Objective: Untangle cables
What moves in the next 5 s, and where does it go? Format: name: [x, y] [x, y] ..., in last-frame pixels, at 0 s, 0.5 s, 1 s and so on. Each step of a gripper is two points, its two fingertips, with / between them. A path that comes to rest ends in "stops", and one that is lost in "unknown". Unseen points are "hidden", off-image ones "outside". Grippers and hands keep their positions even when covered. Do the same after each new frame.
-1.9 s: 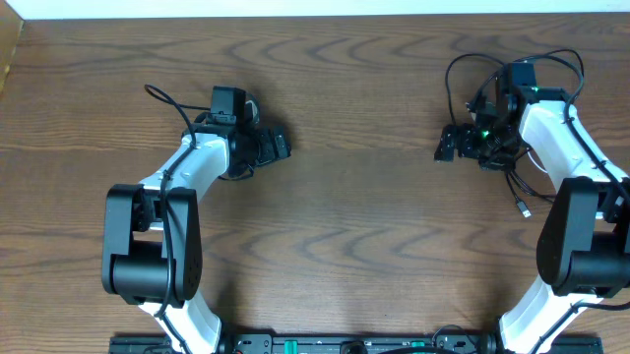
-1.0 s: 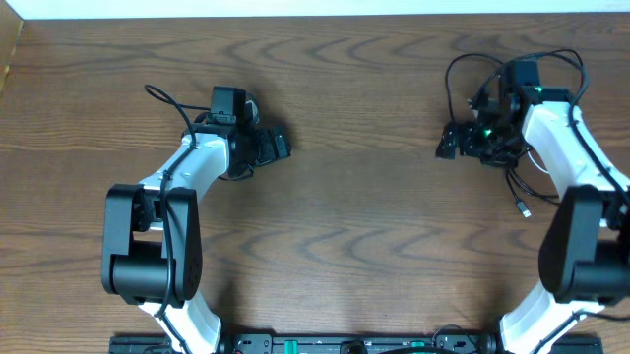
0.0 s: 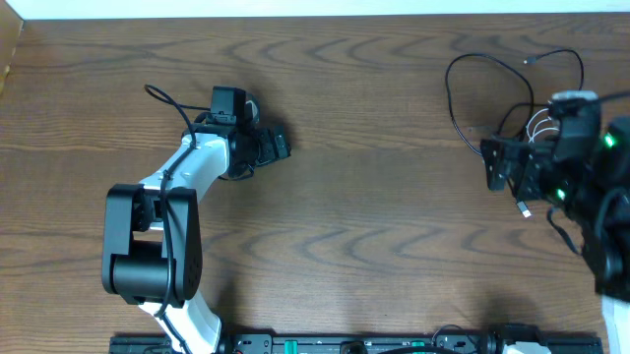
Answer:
robot's right gripper: [484, 143]/[544, 141] [479, 162]/[544, 145] [453, 202]/[523, 167] [441, 214]/[505, 185] [429, 216]/[480, 191] [432, 216]/[482, 193] stops

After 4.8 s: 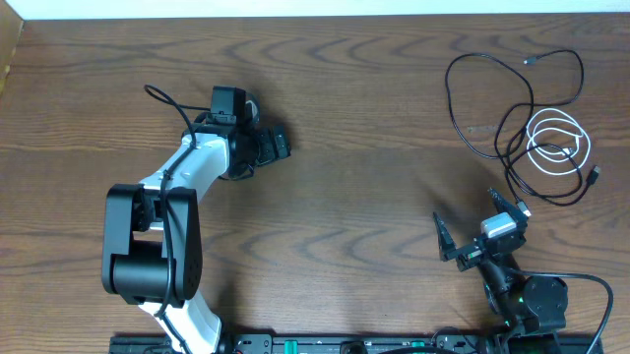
robot's left gripper: [252, 162]/[288, 149] [252, 162]/[288, 149] [252, 162]/[288, 149] [252, 162]/[288, 149] [238, 163]/[276, 151] [224, 161]/[268, 163] [222, 196]/[265, 201] [219, 219]/[263, 223] [209, 212]/[256, 215] [198, 198]/[248, 202] [197, 198]/[248, 202]

